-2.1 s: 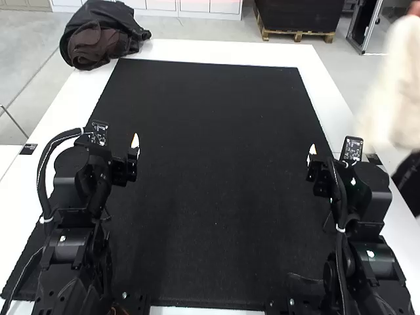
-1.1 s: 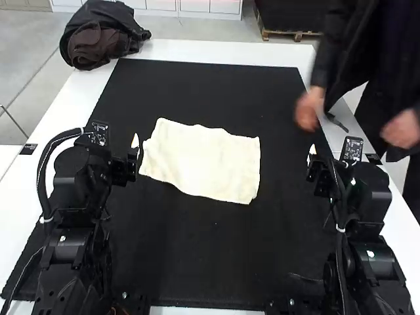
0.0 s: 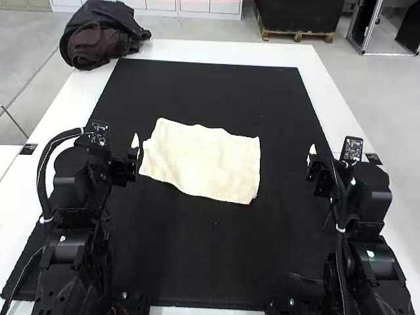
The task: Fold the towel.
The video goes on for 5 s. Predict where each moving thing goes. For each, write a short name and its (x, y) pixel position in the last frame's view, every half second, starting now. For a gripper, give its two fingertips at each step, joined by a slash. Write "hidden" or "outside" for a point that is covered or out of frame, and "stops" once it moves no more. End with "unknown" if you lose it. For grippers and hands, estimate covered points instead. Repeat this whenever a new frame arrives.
robot's left gripper: (102, 132)/(135, 136) (102, 132)/(135, 136) (102, 132)/(135, 136) (102, 132)/(135, 136) (102, 132)/(135, 136) (95, 115)/(131, 122) (75, 47)/(117, 54) (101, 84)/(132, 89) (120, 122)/(146, 125) (130, 119)/(154, 120) (134, 127)/(156, 128)
robot's right gripper: (315, 146)/(349, 148) (315, 146)/(349, 148) (315, 146)/(349, 148) (315, 146)/(349, 148) (314, 146)/(348, 148) (309, 140)/(344, 132) (318, 79)/(357, 69) (292, 115)/(319, 114) (290, 137)/(315, 134) (270, 138)/(293, 136) (257, 133)/(278, 133)

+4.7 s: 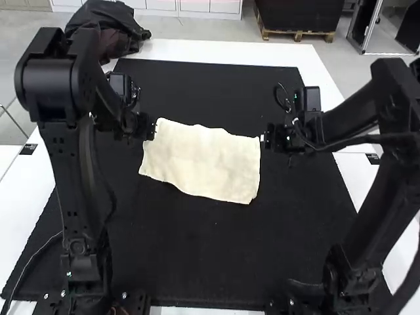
robot's left gripper: (132, 125)/(155, 126) (135, 126)/(157, 127) (141, 121)/(162, 122) (143, 128)/(164, 129) (143, 125)/(164, 127) (146, 129)/(162, 131) (156, 130)/(156, 130) (155, 115)/(155, 115) (155, 114)/(155, 114) (153, 118)/(153, 118) (143, 124)/(143, 124)
robot's right gripper: (263, 136)/(286, 135) (253, 138)/(274, 138) (249, 139)/(270, 139) (247, 144)/(267, 143) (246, 142)/(266, 142) (250, 143)/(262, 142) (255, 141)/(255, 141) (254, 129)/(255, 129) (261, 128)/(261, 128) (260, 134)/(260, 134) (261, 138)/(261, 138)

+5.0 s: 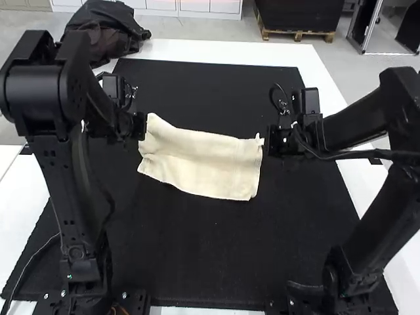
cream towel: (200, 160) (200, 165) (200, 170) (200, 174) (199, 179) (199, 179) (199, 179) (199, 179) (203, 177) (209, 174) (211, 172)
robot's left gripper: (143, 124)/(143, 124) (141, 131)/(141, 131) (139, 148)/(139, 148) (139, 158)/(139, 158) (127, 161)/(149, 163) (125, 158)/(150, 158) (123, 142)/(149, 141) (122, 136)/(148, 136) (121, 134)/(148, 133) (115, 136)/(141, 132) (114, 136)/(141, 133)
robot's right gripper: (261, 138)/(261, 138) (261, 150)/(261, 150) (262, 164)/(262, 164) (260, 179)/(260, 179) (260, 183)/(275, 183) (260, 182)/(279, 184) (251, 177)/(269, 178) (245, 175)/(263, 177) (247, 178)/(259, 179) (254, 183)/(254, 183) (267, 161)/(267, 161)

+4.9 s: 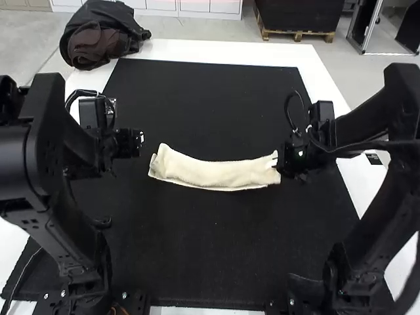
cream towel: (213, 172) (203, 170) (194, 168) (187, 167) (182, 165) (178, 163) (178, 167) stops
robot's left gripper: (114, 136)/(141, 133) (112, 136)/(139, 133) (110, 136)/(137, 132) (96, 138)/(124, 133) (95, 138)/(123, 132) (95, 139)/(123, 133) (96, 144)/(124, 138) stops
robot's right gripper: (269, 164)/(269, 164) (240, 153)/(240, 153) (211, 148)/(211, 148) (191, 149)/(191, 149) (177, 147)/(177, 147) (168, 138)/(168, 138) (155, 144)/(167, 146) (160, 140)/(160, 140) (157, 129)/(163, 131) (161, 133)/(161, 133) (165, 141)/(165, 141)

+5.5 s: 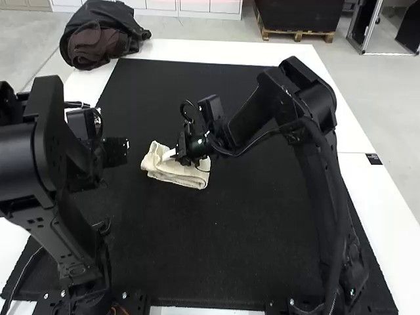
robot's left gripper: (97, 146)/(125, 140) (97, 146)/(125, 139) (96, 139)/(124, 133) (108, 119)/(137, 114) (116, 93)/(146, 90) (111, 87)/(142, 85) (97, 69)/(132, 67) (76, 45)/(118, 45) (71, 40)/(115, 42) (55, 44)/(105, 48) (84, 92)/(124, 98)
robot's right gripper: (164, 155)/(164, 155) (162, 161)/(162, 161) (161, 159)/(161, 159) (156, 101)/(156, 101) (185, 66)/(185, 66) (217, 41)/(217, 41) (259, 36)/(259, 36) (290, 48)/(290, 48) (321, 55)/(328, 48) (343, 42)/(382, 36) (337, 96)/(379, 99)

